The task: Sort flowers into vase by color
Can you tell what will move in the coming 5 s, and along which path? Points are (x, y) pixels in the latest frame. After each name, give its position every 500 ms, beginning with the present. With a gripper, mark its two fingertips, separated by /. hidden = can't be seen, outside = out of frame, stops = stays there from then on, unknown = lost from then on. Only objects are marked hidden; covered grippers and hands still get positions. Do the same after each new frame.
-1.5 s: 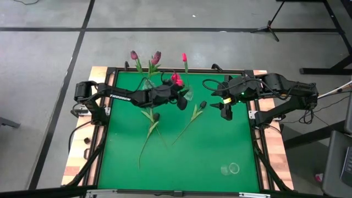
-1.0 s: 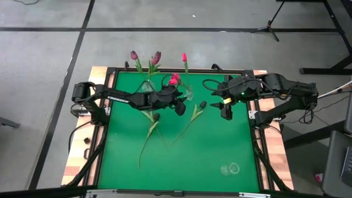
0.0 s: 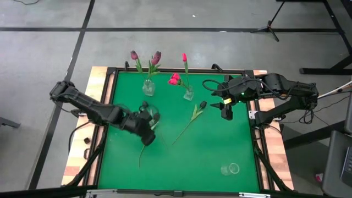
black tulip: (150, 134) (150, 134) (150, 134) (150, 134) (150, 134) (150, 134) (153, 138) (165, 136) (186, 136) (208, 139) (227, 140)
robot's left gripper: (151, 128)/(154, 133) (148, 135)/(152, 140) (147, 138)/(151, 143) (143, 139)/(147, 142) (144, 140)/(148, 143) (145, 144)/(149, 146) (147, 147)/(147, 147) (160, 145)/(160, 145) (183, 139)/(183, 139) (197, 127)/(197, 127) (227, 150)/(227, 150)
robot's right gripper: (211, 105)/(212, 95) (204, 107)/(206, 97) (194, 118)/(196, 110) (194, 120)/(196, 112) (194, 120)/(196, 112) (194, 120)/(196, 112) (192, 122)/(194, 114) (199, 138)/(195, 129) (227, 148)/(219, 137) (253, 160)/(241, 146) (268, 168)/(254, 154)

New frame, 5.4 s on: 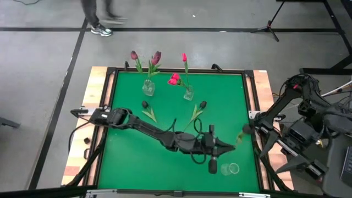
black tulip: (238, 141) (238, 135) (239, 142) (242, 152) (244, 157) (246, 159) (247, 158) (246, 156) (232, 146) (218, 136) (212, 130)
tall clear glass vase: (230, 169) (230, 169) (230, 169) (230, 169) (230, 169) (230, 169) (230, 169) (229, 168) (227, 162) (224, 157) (225, 152)
robot's left gripper: (234, 147)/(234, 148) (236, 143)/(236, 143) (236, 145)/(236, 145) (242, 159)/(242, 159) (241, 159)/(241, 159) (241, 161)/(241, 161) (241, 162)/(241, 162) (241, 161)/(241, 163) (241, 155)/(241, 158) (223, 125)/(225, 127) (213, 114)/(214, 115)
robot's right gripper: (273, 171)/(258, 157) (302, 166)/(281, 150) (304, 161)/(283, 146) (297, 160)/(277, 146) (293, 163)/(275, 148) (293, 163)/(274, 148) (293, 163)/(275, 148) (292, 163)/(274, 149) (291, 163)/(273, 148) (288, 160)/(271, 146) (254, 137)/(248, 124)

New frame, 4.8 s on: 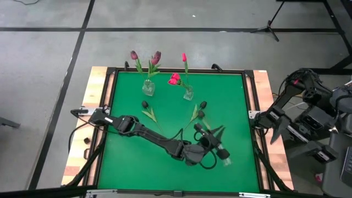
black tulip: (210, 130) (215, 129) (217, 129) (215, 130) (214, 131) (214, 130) (213, 129) (212, 129) (205, 125) (201, 121) (202, 117)
tall clear glass vase: (223, 153) (229, 149) (230, 148) (228, 150) (225, 152) (224, 151) (223, 150) (221, 150) (213, 146) (211, 143) (210, 141)
robot's left gripper: (223, 125)/(224, 126) (203, 105)/(203, 105) (166, 95)/(166, 95) (151, 118)/(151, 118) (141, 131)/(141, 131) (140, 129)/(140, 129) (141, 130)/(141, 130) (141, 131)/(141, 131) stops
robot's right gripper: (287, 159)/(271, 144) (241, 123)/(244, 116) (237, 138)/(242, 131) (225, 139)/(233, 132) (217, 144)/(225, 137) (213, 147)/(221, 141) (214, 144)/(220, 141) (210, 142)/(215, 139) (203, 137)/(208, 134) (202, 133)/(207, 130) (202, 132)/(207, 129)

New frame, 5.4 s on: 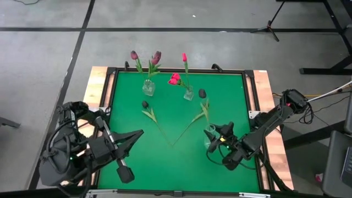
black tulip: (206, 114) (210, 109) (205, 118) (204, 126) (203, 134) (202, 139) (202, 142) (200, 145) stops
tall clear glass vase: (210, 137) (210, 129) (208, 133) (207, 141) (206, 149) (205, 153) (204, 156) (203, 158) stops
robot's left gripper: (143, 131)/(143, 131) (148, 133)/(148, 133) (155, 129)/(155, 129) (162, 119)/(162, 119) (164, 117)/(164, 117) (168, 120)/(168, 120) (170, 120)/(170, 120) (170, 120)/(170, 120) (169, 120)/(169, 120) (169, 120)/(169, 120) (170, 125)/(170, 125)
robot's right gripper: (204, 130)/(209, 125) (205, 123)/(211, 118) (203, 130)/(209, 124) (207, 151)/(211, 144) (203, 154)/(207, 146) (201, 152)/(205, 145) (200, 157)/(204, 150) (199, 161)/(202, 153) (198, 165)/(202, 155) (198, 167)/(202, 155) (204, 164)/(207, 151)

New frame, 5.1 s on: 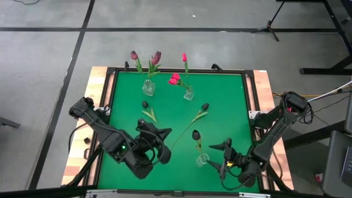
robot's left gripper: (171, 130)/(171, 130) (171, 129)/(171, 129) (171, 118)/(171, 118) (174, 113)/(174, 113) (176, 112)/(176, 112) (180, 110)/(180, 110) (200, 121)/(200, 121) (179, 106)/(179, 106) (177, 132)/(177, 132) (148, 106)/(148, 106) (148, 105)/(148, 105)
robot's right gripper: (205, 161)/(209, 148) (218, 139)/(222, 127) (222, 130)/(227, 117) (222, 126)/(228, 114) (223, 126)/(229, 114) (222, 127)/(228, 115) (222, 129)/(227, 117) (222, 130)/(227, 118) (223, 127)/(228, 115) (223, 124)/(229, 112) (223, 124)/(230, 112)

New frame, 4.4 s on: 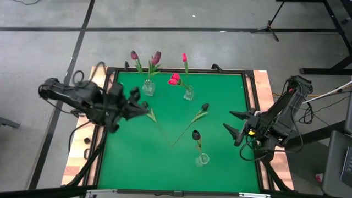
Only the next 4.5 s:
robot's left gripper: (149, 113)/(149, 113) (149, 106)/(149, 106) (150, 106)/(150, 106) (148, 114)/(148, 114) (154, 116)/(156, 120) (152, 115)/(156, 114) (150, 118)/(154, 116) (152, 118)/(156, 116) (151, 120)/(155, 118) (154, 119)/(158, 117)

